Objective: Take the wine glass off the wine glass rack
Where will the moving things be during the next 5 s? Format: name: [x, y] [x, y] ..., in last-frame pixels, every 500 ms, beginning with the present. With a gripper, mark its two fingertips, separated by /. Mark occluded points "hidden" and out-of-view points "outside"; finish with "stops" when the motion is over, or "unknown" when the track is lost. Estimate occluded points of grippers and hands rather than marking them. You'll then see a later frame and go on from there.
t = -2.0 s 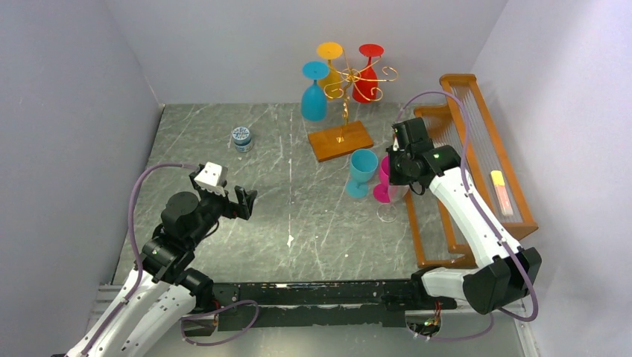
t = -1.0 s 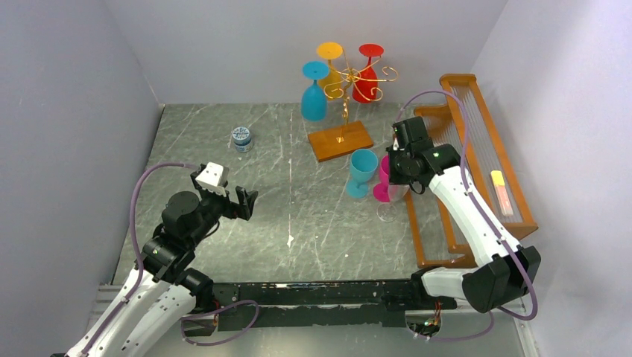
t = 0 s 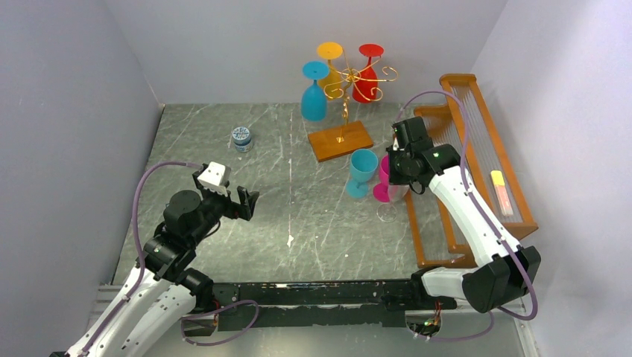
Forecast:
robot's right gripper: [391, 180]/[393, 180] [390, 181]/[396, 180] [388, 172]/[399, 172] [369, 152]/[382, 152] [338, 107]/[348, 107] [310, 77]/[325, 80] [325, 66]/[338, 70] [316, 70]/[327, 74] [319, 66]/[327, 70] [321, 68]/[325, 71] [322, 65]/[322, 65]

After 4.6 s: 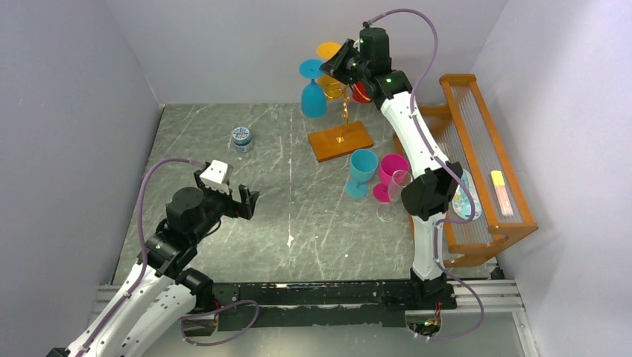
blue wine glass: [313, 92] [319, 85] [321, 81] [318, 81] [319, 81] [324, 79] [327, 78] [328, 80] [324, 81] [314, 85] [296, 109]
robot's right gripper: [322, 68]/[324, 69] [321, 64]/[321, 64] [322, 57]/[322, 57] [321, 57]/[321, 57] [324, 59]/[324, 59] [330, 55]/[330, 55] [334, 55]/[334, 55] [334, 59]/[334, 59] [332, 61]/[332, 61] [321, 66]/[321, 66] [296, 93]/[296, 93]

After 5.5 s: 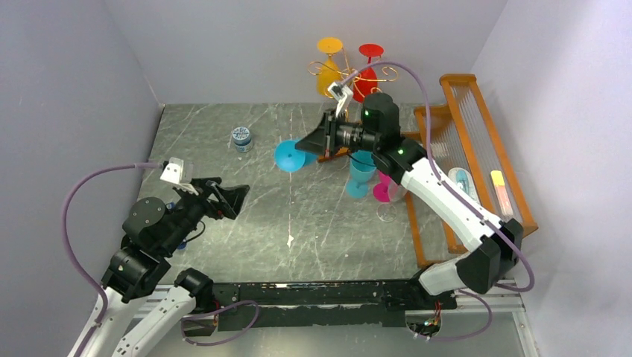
blue wine glass: [295, 155] [294, 177] [289, 184] [286, 182] [285, 185] [285, 187] [282, 184] [282, 192] [287, 204] [288, 207] [293, 207]
robot's left gripper: [221, 177]/[247, 184] [264, 187]/[277, 195] [280, 192]/[284, 196] [284, 194]/[284, 194] [284, 197]/[284, 197] [283, 197]/[285, 199] [285, 200]/[285, 201] [279, 226]/[279, 227] [275, 241]/[274, 242] stops
robot's right gripper: [296, 144]/[296, 144] [300, 168]/[300, 168] [296, 175]/[296, 175] [291, 177]/[291, 177] [290, 182]/[291, 180] [288, 184]/[288, 184] [287, 185]/[288, 183] [300, 164]/[310, 156] [294, 163]/[299, 157] [288, 181]/[289, 179] [292, 183]/[292, 182]

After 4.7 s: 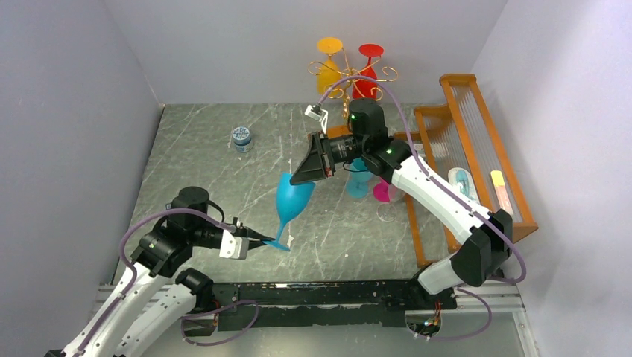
blue wine glass: [291, 207] [294, 208] [295, 207] [296, 205] [297, 204] [301, 200] [312, 190] [332, 187] [353, 195] [360, 194] [362, 194]
robot's left gripper: [274, 240]/[274, 241] [275, 239]/[274, 242] [276, 235]/[274, 247] [275, 232]/[273, 246] [274, 227]/[272, 249] [270, 211]/[271, 248] [251, 189]/[267, 222] [231, 178]/[258, 196] stops
robot's right gripper: [290, 182]/[290, 181] [294, 184]/[294, 184] [296, 186]/[296, 186] [296, 184]/[296, 184] [297, 185]/[297, 185] [298, 184]/[298, 184] [308, 173]/[308, 173] [328, 172]/[328, 172] [348, 190]/[348, 190] [356, 185]/[356, 185] [355, 188]/[355, 188]

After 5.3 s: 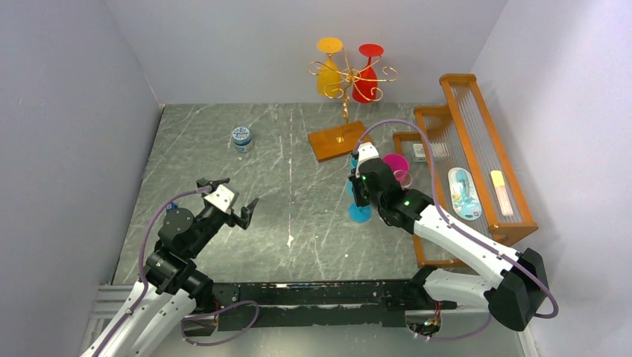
robot's right gripper: [355, 188]/[355, 188] [353, 187]/[354, 187] [350, 183]/[353, 182] [347, 176]/[351, 174] [343, 165]/[352, 162] [337, 148]/[350, 144] [330, 137]/[348, 133] [323, 110]/[345, 107] [326, 79]/[346, 79] [314, 86]/[328, 84] [315, 93]/[325, 91]

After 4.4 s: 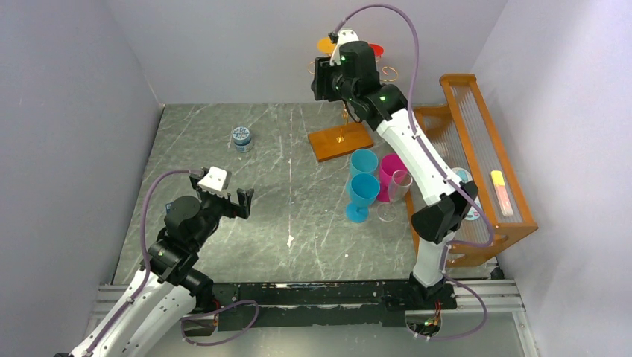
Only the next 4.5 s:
gold wire rack with wooden base: [345, 114] [345, 114] [343, 114] [335, 113] [323, 119] [305, 129] [291, 139] [286, 144] stops
yellow wine glass: [330, 70] [330, 70] [327, 70] [312, 72] [301, 79] [280, 91] [263, 101] [255, 109] stops
red wine glass: [367, 76] [368, 77] [366, 77] [353, 73] [342, 76] [321, 85] [306, 93] [296, 98] hidden [294, 101]
robot's left gripper: [222, 178]/[252, 189] [222, 178]/[252, 189] [222, 178]/[252, 189] [222, 178]/[252, 189] [222, 178]/[252, 189] [217, 177]/[247, 187] [206, 177]/[238, 183] stops
robot's right gripper: [314, 86]/[329, 84] [315, 94]/[326, 91] [319, 92]/[320, 92] [308, 97]/[309, 97] [301, 99]/[303, 99] [281, 111]/[282, 111] [267, 127]/[268, 126] [264, 129]/[266, 128] [249, 124]/[256, 119] [288, 71]/[305, 67]

